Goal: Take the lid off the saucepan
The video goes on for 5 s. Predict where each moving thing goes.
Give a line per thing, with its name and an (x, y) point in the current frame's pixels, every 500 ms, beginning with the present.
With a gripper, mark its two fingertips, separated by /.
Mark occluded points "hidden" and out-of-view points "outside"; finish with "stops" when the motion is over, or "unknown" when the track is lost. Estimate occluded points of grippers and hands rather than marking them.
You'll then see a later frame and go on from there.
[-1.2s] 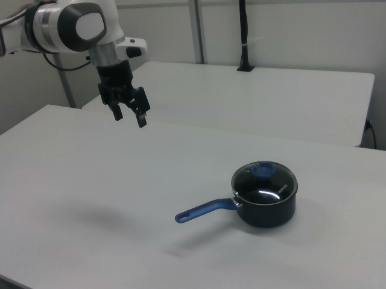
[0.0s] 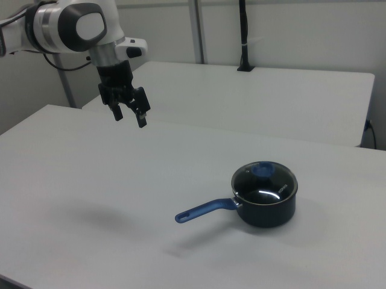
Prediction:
glass lid with blue knob: (264, 182) (264, 182) (264, 182) (264, 182) (264, 182) (264, 182) (264, 182) (265, 183) (265, 184) (237, 185) (191, 186)
robot gripper: (119, 119)/(142, 126) (121, 119)/(144, 126) (123, 119)/(147, 127) (149, 123)/(171, 132) (175, 127)/(197, 138) (208, 139)/(228, 152) (240, 151)/(260, 167) (255, 161)/(272, 176) (257, 168)/(270, 181) (229, 172)/(241, 182) (183, 173)/(196, 182)

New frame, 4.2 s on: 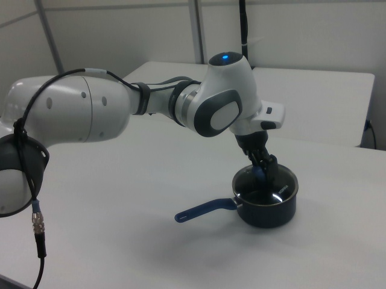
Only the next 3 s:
glass lid with blue knob: (265, 184) (220, 185) (174, 187) (131, 188) (135, 199) (137, 206) (137, 206)
robot gripper: (258, 171)/(270, 182) (212, 172)/(225, 182) (166, 173)/(180, 182) (123, 175)/(137, 183) (124, 187)/(143, 194) (119, 174)/(142, 179) (109, 136)/(133, 140)

